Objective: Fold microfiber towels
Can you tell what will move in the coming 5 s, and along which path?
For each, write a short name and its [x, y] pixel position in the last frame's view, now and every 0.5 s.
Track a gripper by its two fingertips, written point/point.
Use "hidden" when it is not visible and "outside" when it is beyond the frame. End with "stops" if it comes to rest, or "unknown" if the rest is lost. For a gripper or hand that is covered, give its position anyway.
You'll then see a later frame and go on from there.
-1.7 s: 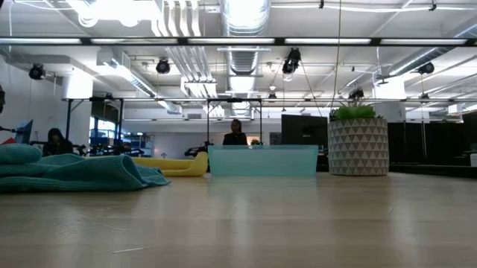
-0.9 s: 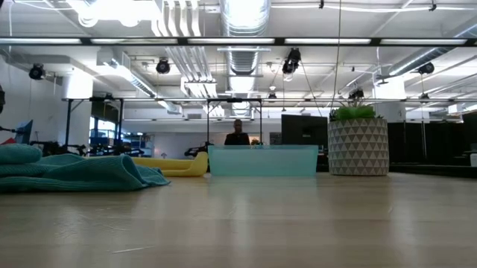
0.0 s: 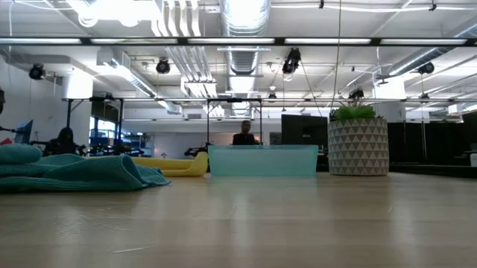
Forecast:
green microfiber towel: hidden [241, 10] [245, 79] [235, 126] [232, 151] [238, 162] [246, 163] [263, 164] [284, 165] [287, 165] [289, 165]
robot's right gripper: outside outside [247, 76]/[247, 76] [234, 115]/[234, 115] [229, 139]/[230, 139] [238, 149]/[238, 150] [251, 157]/[251, 157] [266, 151]/[266, 151] [282, 157]/[282, 157] [281, 155]/[288, 155] [279, 139]/[285, 138]

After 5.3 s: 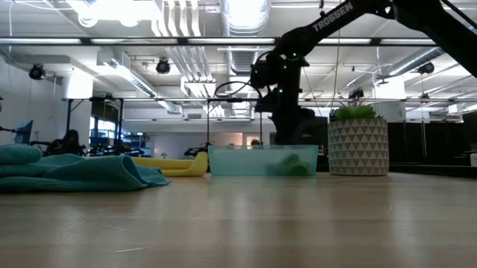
robot's left gripper: outside outside outside outside outside outside outside outside outside [144, 63]/[141, 32] [92, 139]/[85, 112]
robot's right gripper: [284, 145]/[285, 145] [302, 162]/[302, 162] [275, 151]/[275, 151] [287, 167]/[287, 167] [289, 153]/[289, 153] [295, 152]/[295, 152] [301, 155]/[301, 155] [295, 157]/[295, 157] [295, 94]/[295, 94] [284, 55]/[284, 55] [275, 55]/[275, 55]

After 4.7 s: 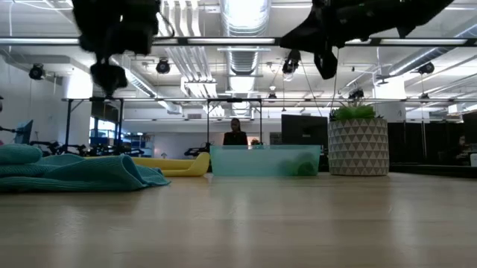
teal microfiber towel: [75, 171] [75, 171] [75, 171] [75, 171] [130, 157] [201, 110] [180, 54] [197, 3] [211, 2] [225, 0] [212, 0]
robot's left gripper: [105, 95]/[98, 62] [114, 154]/[110, 131] [119, 169]/[115, 155] [107, 171]/[106, 168] [155, 105]/[155, 105] [189, 9]/[189, 9] outside outside outside outside outside
robot's right gripper: [278, 46]/[278, 46] [273, 53]/[273, 53] [239, 76]/[239, 76] [229, 69]/[229, 69] [235, 48]/[235, 48] outside outside outside outside outside outside

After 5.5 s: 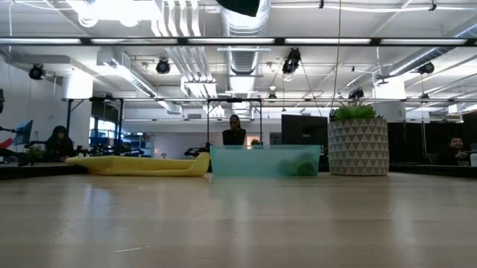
teal microfiber towel: [238, 0] [238, 0] [227, 0] [228, 0] [238, 0] [243, 0] hidden hidden hidden hidden [242, 8]

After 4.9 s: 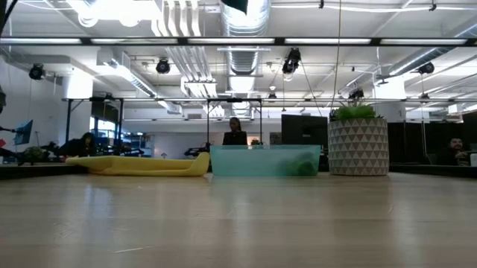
teal microfiber towel: [237, 0] [260, 41] [298, 84] [336, 117] [369, 146] [394, 168] [390, 166] [386, 164] [380, 170] [376, 165] [375, 165]
robot's left gripper: outside outside outside [180, 85]/[180, 85] [259, 63]/[259, 63] [271, 85]/[271, 71] [299, 113]/[306, 91] [296, 104]/[297, 103] [280, 122]/[280, 122] [284, 92]/[284, 92] [285, 73]/[285, 73]
robot's right gripper: outside outside outside [373, 62]/[373, 62] [328, 113]/[328, 113] [315, 104]/[315, 104] [309, 96]/[309, 96] [309, 96]/[309, 96] [305, 86]/[308, 97] [300, 72]/[302, 91] [281, 101]/[283, 114]

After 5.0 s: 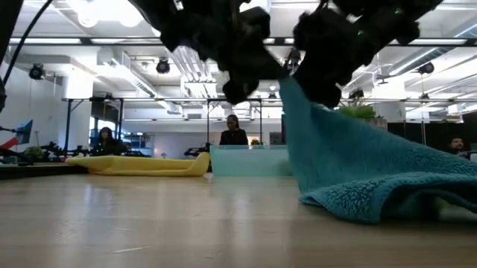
teal microfiber towel: [375, 165] [350, 174] [332, 183] [332, 186] [330, 175] [306, 110] [314, 96] [372, 161] [371, 173] [341, 159] [315, 149]
robot's left gripper: [285, 73]/[285, 73] [246, 67]/[246, 67] [174, 157]/[174, 157] [185, 155]/[185, 155] [179, 157]/[179, 157] [134, 33]/[134, 33] outside outside outside [295, 29]/outside [289, 65]/[306, 46]
robot's right gripper: [281, 101]/[283, 114] [286, 124]/[288, 132] [347, 142]/[335, 149] [379, 180]/[362, 179] [366, 151]/[365, 151] outside outside outside outside [305, 34]/[305, 34] [291, 38]/[291, 38]

